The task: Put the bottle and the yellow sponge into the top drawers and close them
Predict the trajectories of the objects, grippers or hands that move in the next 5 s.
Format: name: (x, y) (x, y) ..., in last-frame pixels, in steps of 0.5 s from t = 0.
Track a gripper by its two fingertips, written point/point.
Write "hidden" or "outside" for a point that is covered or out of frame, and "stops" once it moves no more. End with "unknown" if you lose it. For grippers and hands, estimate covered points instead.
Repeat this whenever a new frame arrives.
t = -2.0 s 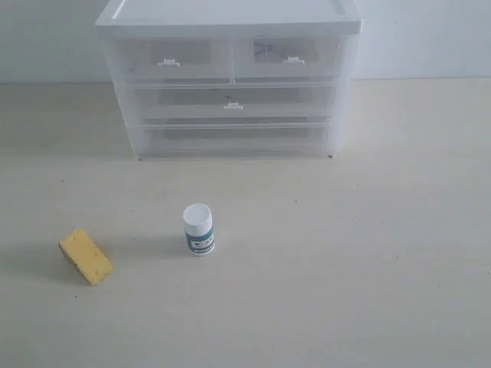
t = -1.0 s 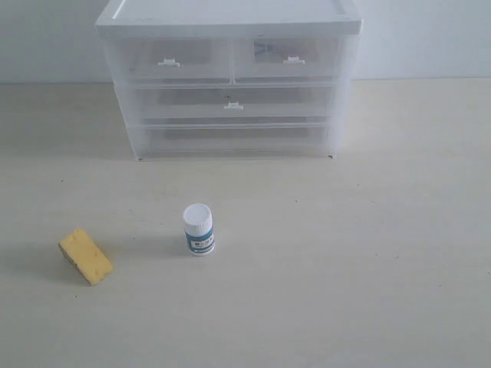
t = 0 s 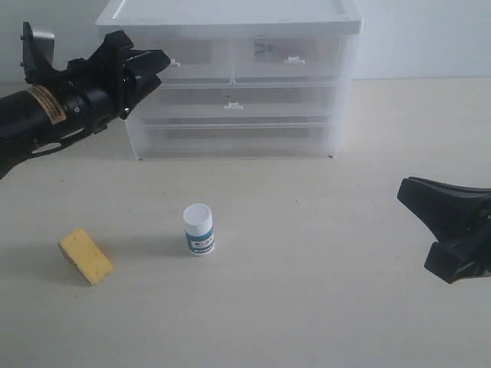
yellow sponge: (86, 257) (86, 257) (86, 257) (86, 257) (86, 257) (86, 257) (86, 257) (86, 257) (86, 257) (86, 257) (96, 228)
small clear plastic drawer: (174, 59) (174, 59) (171, 64) (161, 88) (157, 100) (157, 105) stops
robot's left gripper: (156, 49)/(167, 24) (169, 52)/(176, 22) (172, 39)/(173, 33) (163, 103)/(165, 99) (171, 126)/(188, 104) (208, 227)/(213, 228) (156, 138)/(158, 140) outside outside outside outside
robot's right gripper: (400, 188)/(401, 187) (400, 187)/(401, 187) (400, 187)/(401, 187) (400, 187)/(401, 187) (400, 187)/(401, 187) (385, 192)/(385, 192) (348, 222)/(348, 221) (170, 321)/(178, 307) outside/(65, 248) (47, 275)/(87, 233) (36, 253)/(63, 223)

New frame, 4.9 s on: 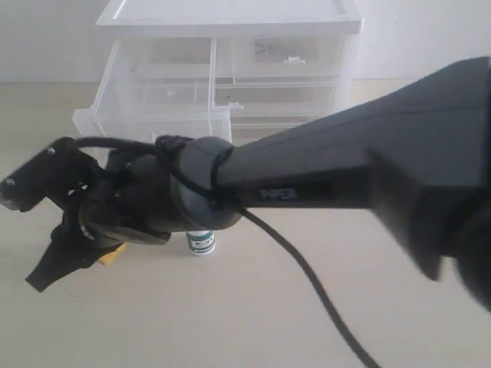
yellow sponge: (98, 238) (88, 188) (151, 61) (145, 89) (138, 118) (136, 127) (136, 125) (139, 119) (147, 97) (151, 73) (153, 58)
small clear plastic drawer: (157, 105) hidden (157, 105) (157, 105) (157, 105) (157, 105) (156, 104) (158, 100) (166, 83) (171, 68) (174, 59)
robot's right gripper: (59, 253)/(84, 229) (14, 191)/(56, 152) (112, 53)/(143, 43) (127, 51)/(174, 37) (128, 184)/(132, 181) (116, 148)/(120, 145) (130, 97)/(134, 94) (131, 150)/(134, 147) (149, 84)/(152, 82) (153, 61)/(156, 59) (244, 23)/(247, 22)

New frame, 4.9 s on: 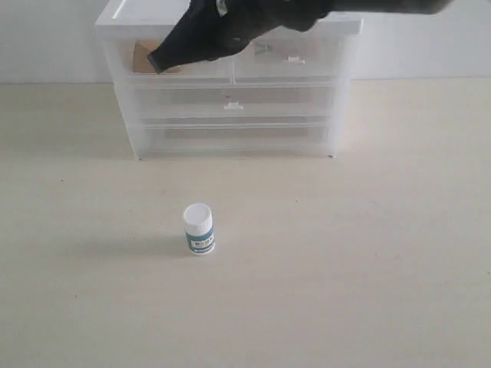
white bottle with blue label: (199, 229) (199, 229) (199, 229) (199, 229) (199, 229) (199, 229) (199, 229) (199, 229) (199, 229) (121, 215) (226, 58)
small clear plastic drawer: (287, 57) (287, 57) (287, 57) (287, 57) (295, 76) (302, 102) (301, 111) (299, 120) stops
robot's right gripper: (190, 45)/(193, 43) (304, 87)/(305, 90) (294, 61)/(295, 91) (276, 65)/(276, 69) (276, 101)/(276, 103) (282, 140)/(283, 143) (237, 184)/(265, 201) (171, 315)/(221, 251) (160, 274)/(208, 217) (78, 231)/(109, 205) (208, 47)/(239, 42)

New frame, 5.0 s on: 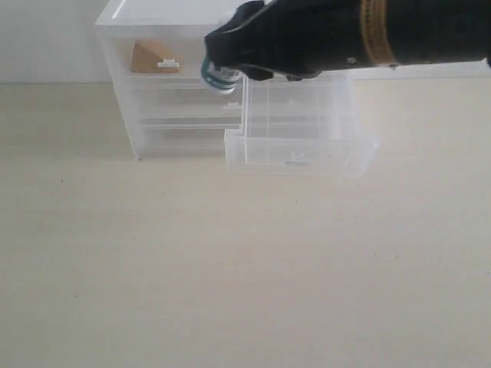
white bottle with blue label: (226, 58) (309, 76) (312, 113) (314, 136) (313, 134) (299, 137) (279, 145) (279, 145) (279, 145) (284, 137) (281, 109)
small clear plastic drawer: (299, 120) (299, 120) (299, 120) (299, 120) (299, 120) (299, 120) (299, 120) (299, 120) (299, 120) (303, 114) (296, 94)
robot's right gripper: (208, 47)/(239, 42) (287, 76)/(315, 73) (256, 79)/(325, 67) (301, 131)/(302, 130) (316, 157)/(317, 157) (320, 122)/(321, 122) (280, 116)/(281, 115) (301, 136)/(302, 136) (300, 190)/(301, 189) (293, 160)/(294, 160) (279, 119)/(280, 118)

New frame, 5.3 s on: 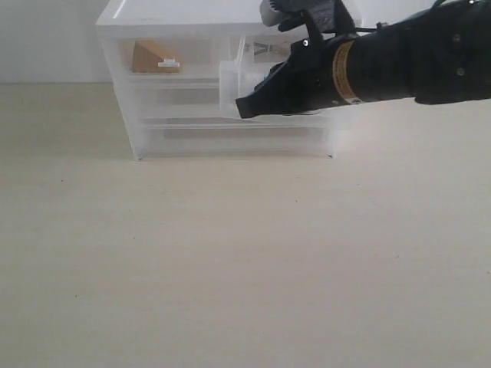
white bottle with blue label: (275, 87) (275, 94) (276, 96) (288, 70) (289, 70) (289, 68) (288, 63) (287, 52) stops
small clear plastic drawer: (287, 77) (288, 82) (290, 84) (292, 70) (292, 69) (292, 67) (290, 64) (287, 57) stops
robot's right gripper: (255, 91)/(255, 90) (275, 103)/(276, 103) (302, 104)/(303, 104) (300, 60)/(301, 59) (295, 48)/(296, 48) (287, 88)/(288, 88) (285, 58)/(286, 58) (324, 52)/(325, 52) (472, 194)/(473, 194) (477, 234)/(478, 234) outside

